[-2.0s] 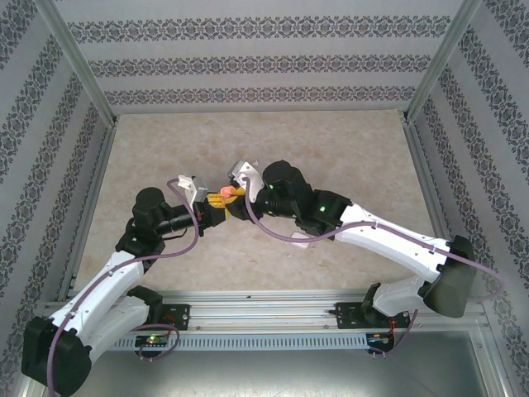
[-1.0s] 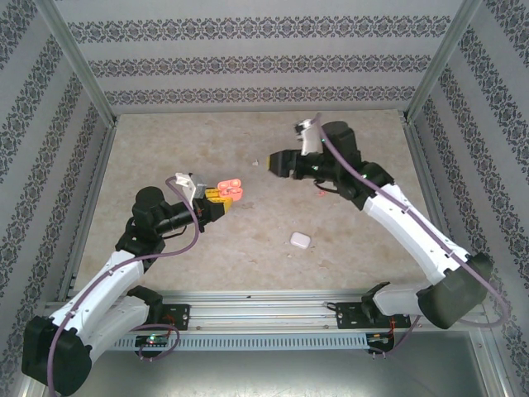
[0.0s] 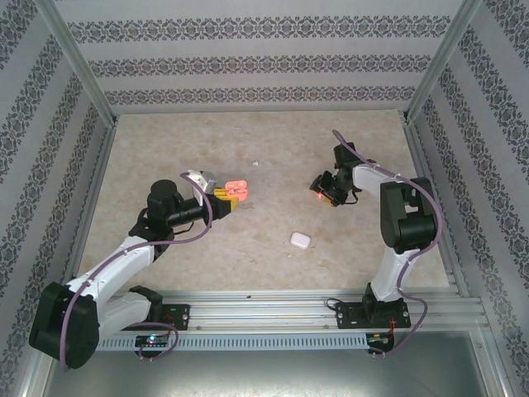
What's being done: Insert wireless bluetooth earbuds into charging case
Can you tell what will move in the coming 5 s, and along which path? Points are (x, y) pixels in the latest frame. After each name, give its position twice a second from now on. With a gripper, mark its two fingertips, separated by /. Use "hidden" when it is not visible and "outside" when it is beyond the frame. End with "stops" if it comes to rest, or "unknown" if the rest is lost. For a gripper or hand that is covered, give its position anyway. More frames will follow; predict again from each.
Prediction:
pink charging case: (236, 191) (236, 191) (236, 191) (236, 191) (236, 191) (236, 191) (236, 191) (237, 187) (239, 180) (239, 176) (239, 174)
pink earbud: (320, 194) (315, 189) (312, 187) (312, 188) (311, 187) (309, 186) (308, 185) (264, 156) (253, 162) (245, 167) (245, 167)
robot's left gripper: (235, 195)/(237, 198) (235, 195)/(237, 198) (234, 194)/(237, 197) (234, 194)/(236, 198) (234, 194)/(236, 198) (234, 194)/(236, 198) (234, 194)/(236, 198) (236, 190)/(238, 194) (238, 185)/(239, 188) (238, 179)/(239, 182) (239, 176)/(240, 179)
robot's right gripper: (314, 191)/(324, 199) (311, 186)/(321, 191) (301, 181)/(312, 183) (302, 186)/(312, 186) (306, 187)/(314, 186) (310, 186)/(313, 186) (296, 179)/(298, 180) (273, 155)/(274, 155) (252, 165)/(253, 165) (249, 168)/(250, 167) (248, 171)/(248, 171)

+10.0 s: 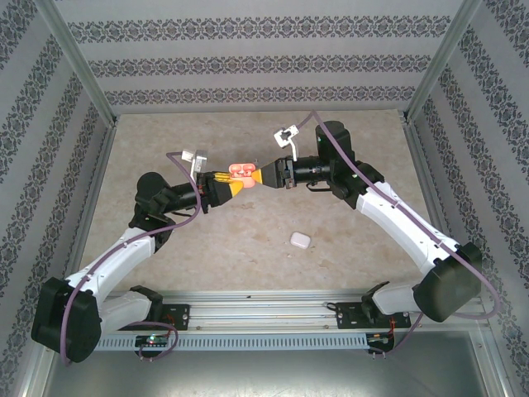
pink charging case: (243, 176) (242, 176) (240, 179) (240, 183) (241, 187) (234, 179) (226, 172) (220, 174) (216, 179) stops
robot's left gripper: (241, 179)/(242, 182) (240, 180)/(241, 183) (238, 181)/(239, 184) (239, 187)/(239, 191) (239, 188)/(240, 192) (233, 180)/(234, 183) (221, 172)/(224, 172) (220, 180)/(223, 180) (207, 181)/(218, 180) (203, 180)/(217, 179) (196, 185)/(219, 183)
robot's right gripper: (253, 176)/(257, 174) (254, 176)/(259, 174) (260, 173)/(267, 171) (255, 168)/(259, 169) (241, 176)/(243, 175) (270, 158)/(278, 156) (292, 206)/(308, 208) (295, 231)/(312, 232) (284, 232)/(301, 221) (290, 243)/(306, 229) (288, 248)/(304, 235)

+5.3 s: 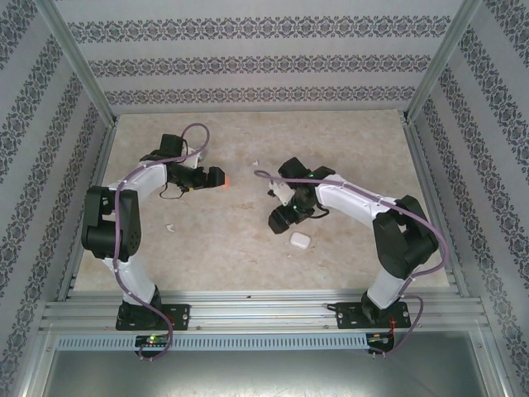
pink charging case: (222, 180) (225, 181) (229, 183) stops
white charging case: (301, 241) (301, 241) (301, 241) (301, 241) (301, 241) (301, 240) (302, 240) (302, 241) (301, 241) (299, 240) (285, 215)
robot's left gripper: (203, 184)/(224, 181) (208, 184)/(225, 180) (214, 187)/(224, 182) (209, 188)/(221, 184) (219, 197)/(234, 198) (218, 207)/(233, 208) (219, 208)/(234, 210) (221, 210)/(236, 212) (223, 211)/(238, 213) (228, 211)/(243, 215) (254, 211)/(263, 221)
robot's right gripper: (274, 228)/(289, 219) (235, 193)/(244, 189) (224, 187)/(232, 186) (241, 184)/(255, 183) (285, 223)/(307, 227) (284, 233)/(306, 239) (287, 230)/(309, 235) (298, 237)/(320, 244) (290, 238)/(312, 246) (289, 237)/(305, 243) (275, 202)/(289, 210)

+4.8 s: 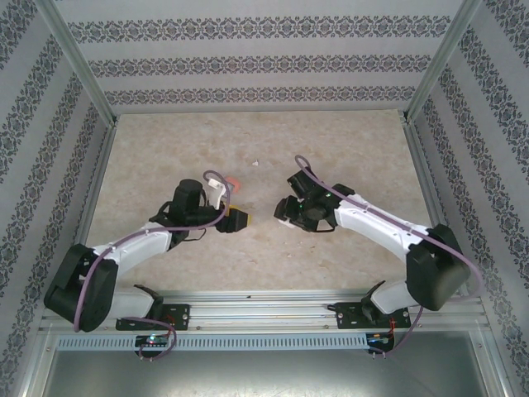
white charging case: (288, 221) (279, 206) (279, 203) (280, 202) (278, 194) (274, 177) (271, 163) (273, 166) (270, 163) (266, 165) (247, 174)
robot's left gripper: (241, 210)/(252, 216) (267, 204)/(273, 212) (273, 200)/(279, 207) (279, 196)/(283, 199) (281, 194)/(284, 197) (271, 180)/(273, 182) (269, 161)/(271, 162) (272, 167)/(274, 167) (270, 162)/(271, 163) (246, 161)/(249, 164) (233, 171)/(233, 177)
robot's right gripper: (279, 215)/(293, 222) (272, 199)/(285, 208) (271, 195)/(283, 205) (272, 194)/(284, 204) (272, 191)/(287, 203) (289, 178)/(301, 189) (281, 165)/(286, 171) (276, 166)/(281, 171) (274, 164)/(276, 166) (273, 170)/(275, 170) (251, 173)/(253, 171)

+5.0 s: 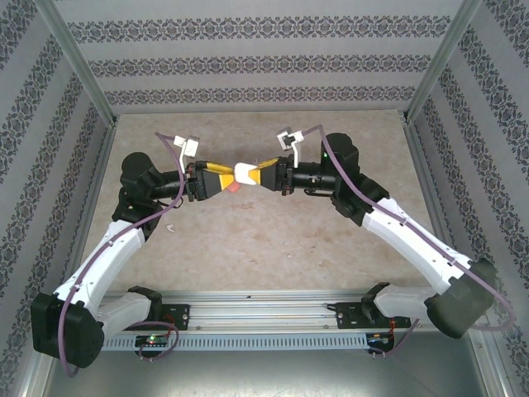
white charging case: (247, 174) (241, 176) (236, 178) (234, 180) (232, 183) (225, 185) (222, 187) (212, 189) (196, 195) (187, 200) (186, 202)
robot's left gripper: (233, 171)/(233, 177) (233, 177)/(233, 182) (234, 178)/(234, 181) (233, 179)/(234, 180) (230, 183)/(231, 186) (223, 186)/(224, 190) (222, 190)/(224, 194) (212, 196)/(215, 200) (192, 199)/(195, 203) (184, 206)/(188, 211) (184, 206)/(188, 211)
robot's right gripper: (251, 173)/(253, 171) (239, 174)/(240, 172) (238, 177)/(239, 175) (239, 178)/(240, 176) (236, 183)/(238, 179) (229, 184)/(233, 177) (228, 174)/(234, 169) (242, 157)/(252, 157) (200, 186)/(210, 186) (165, 218)/(178, 213) (158, 226)/(172, 217)

